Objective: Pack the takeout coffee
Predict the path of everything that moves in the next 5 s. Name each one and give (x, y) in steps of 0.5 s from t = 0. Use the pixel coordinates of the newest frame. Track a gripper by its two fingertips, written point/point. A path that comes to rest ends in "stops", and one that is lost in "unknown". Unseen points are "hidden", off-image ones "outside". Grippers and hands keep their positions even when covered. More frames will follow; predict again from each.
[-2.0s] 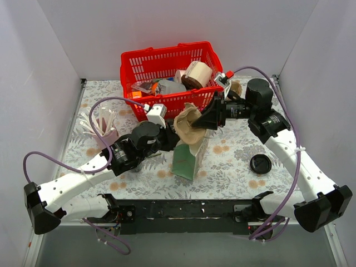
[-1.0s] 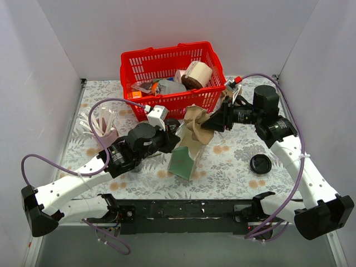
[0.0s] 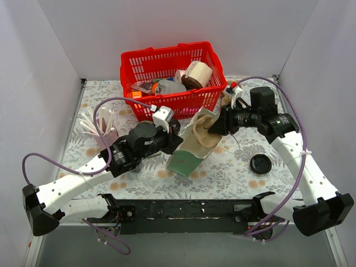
green paper bag: (193, 145) (195, 145) (194, 148) (195, 149) (194, 149) (194, 147) (193, 144) (192, 137) (193, 139) (196, 143) (200, 147)
brown pulp cup carrier: (206, 131) (204, 138) (201, 142) (202, 144) (200, 145) (199, 145) (197, 144) (192, 140) (191, 142) (196, 147) (201, 152)
robot's left gripper: (182, 138)/(183, 139) (187, 139)/(188, 140) (185, 136)/(187, 136) (183, 133)/(184, 133) (184, 133)/(185, 134) (185, 136)/(186, 136) (183, 134)/(184, 134) (178, 132)/(179, 133) (179, 140)/(180, 141) (181, 146)/(182, 146) (185, 144)/(185, 145)
robot's right gripper: (208, 130)/(212, 127) (208, 135)/(212, 131) (204, 141)/(208, 135) (208, 145)/(213, 139) (206, 147)/(218, 134) (201, 135)/(215, 121) (194, 140)/(207, 127) (204, 156)/(215, 142) (204, 159)/(213, 143) (201, 158)/(208, 142) (188, 152)/(192, 145)

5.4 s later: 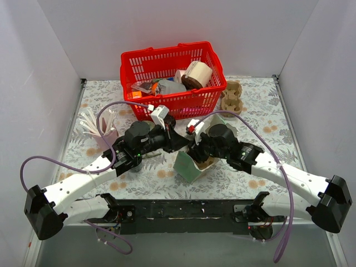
green paper bag: (202, 151) (202, 154) (201, 157) (203, 157) (203, 157) (202, 158) (202, 159) (201, 159) (201, 159) (199, 155) (200, 152)
robot's right gripper: (186, 154)/(189, 149) (186, 159)/(191, 153) (189, 152)/(197, 144) (188, 171)/(192, 166) (189, 159)/(199, 149) (194, 174)/(198, 170) (191, 173)/(196, 168) (190, 171)/(196, 165) (190, 171)/(195, 165) (190, 146)/(200, 140) (193, 150)/(200, 145)

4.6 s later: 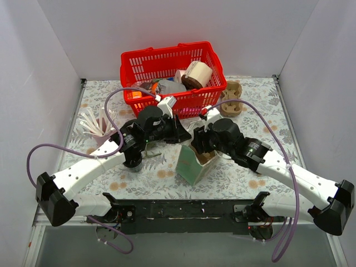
green paper bag: (199, 154) (200, 151) (209, 152) (212, 160) (209, 162) (204, 171) (205, 166) (210, 148) (216, 142) (216, 140) (215, 139)
brown pulp cup carrier: (204, 153) (205, 154) (211, 154) (210, 159) (207, 159) (205, 166) (208, 164) (211, 152) (214, 146) (215, 140) (212, 142)
robot's left gripper: (191, 136)/(192, 136) (192, 137)/(193, 137) (196, 140)/(196, 141) (198, 143)/(198, 145) (200, 144)/(200, 146) (195, 154)/(195, 155) (196, 124)/(201, 147) (179, 102)/(200, 110) (183, 126)/(203, 132) (184, 132)/(191, 133) (193, 125)/(194, 125)
robot's right gripper: (192, 142)/(201, 137) (193, 151)/(205, 143) (207, 125)/(226, 115) (218, 118)/(239, 106) (207, 146)/(220, 129) (205, 163)/(210, 151) (211, 150)/(211, 150) (219, 137)/(219, 137) (223, 133)/(223, 133) (226, 133)/(226, 133) (229, 132)/(229, 132)

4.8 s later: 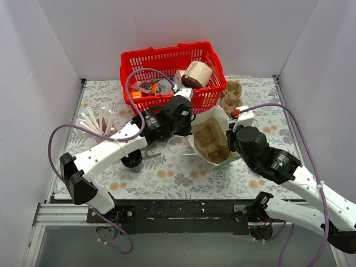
green paper bag: (215, 137) (215, 141) (217, 140) (217, 142) (220, 142) (218, 143) (218, 141) stops
robot's left gripper: (190, 128)/(191, 128) (195, 125)/(197, 125) (197, 123)/(198, 123) (194, 125)/(195, 125) (197, 121)/(199, 120) (196, 124)/(197, 124) (197, 119)/(199, 118) (199, 120)/(200, 120) (201, 120)/(202, 120) (199, 118)/(200, 118) (195, 120)/(196, 119)
robot's right gripper: (228, 132)/(228, 132) (213, 135)/(230, 127) (209, 121)/(222, 111) (202, 130)/(209, 127) (213, 146)/(214, 146) (216, 157)/(216, 157) (220, 162)/(220, 162) (221, 166)/(221, 166) (220, 173)/(220, 173) (217, 165)/(218, 164) (209, 151)/(210, 150)

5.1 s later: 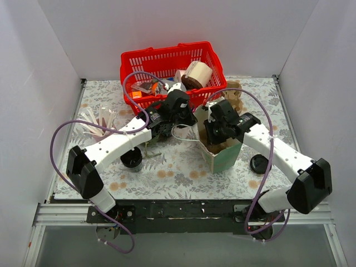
green paper bag: (218, 139) (216, 135) (209, 145) (209, 149) (219, 146) (221, 150) stops
brown pulp cup carrier: (217, 143) (215, 141) (213, 143) (209, 147) (218, 150) (218, 154) stops
robot's left gripper: (196, 120)/(197, 120) (196, 118)/(197, 118) (196, 118)/(197, 118) (199, 120)/(200, 120) (211, 115)/(212, 116) (202, 120)/(222, 125) (183, 110)/(206, 113) (147, 135)/(169, 131) (129, 145)/(150, 137) (146, 135)/(165, 125) (155, 133)/(166, 121)
robot's right gripper: (208, 143)/(209, 142) (206, 124)/(220, 115) (224, 104)/(243, 99) (233, 100)/(253, 97) (244, 94)/(264, 96) (250, 105)/(269, 109) (234, 98)/(254, 95) (176, 118)/(190, 105) (165, 132)/(174, 115) (184, 109)/(200, 97) (203, 101)/(223, 94)

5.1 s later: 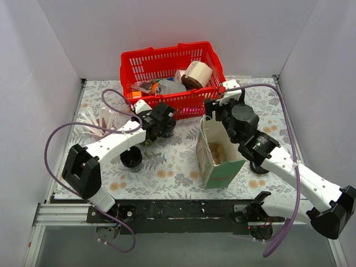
black lidded coffee cup: (167, 126) (167, 126) (169, 126) (173, 126) (176, 126) (178, 127) (183, 127) stops
robot's left gripper: (155, 133)/(165, 123) (156, 131)/(163, 124) (160, 129)/(165, 125) (163, 128)/(167, 124) (167, 126)/(170, 123) (168, 128)/(171, 126) (173, 126)/(177, 124) (175, 124)/(179, 121) (175, 126)/(179, 122) stops
robot's right gripper: (207, 101)/(227, 95) (208, 101)/(228, 95) (209, 100)/(230, 95) (210, 100)/(231, 95) (212, 99)/(233, 95) (212, 100)/(233, 95) (213, 100)/(234, 96) (215, 101)/(236, 97) (218, 100)/(240, 97) stops

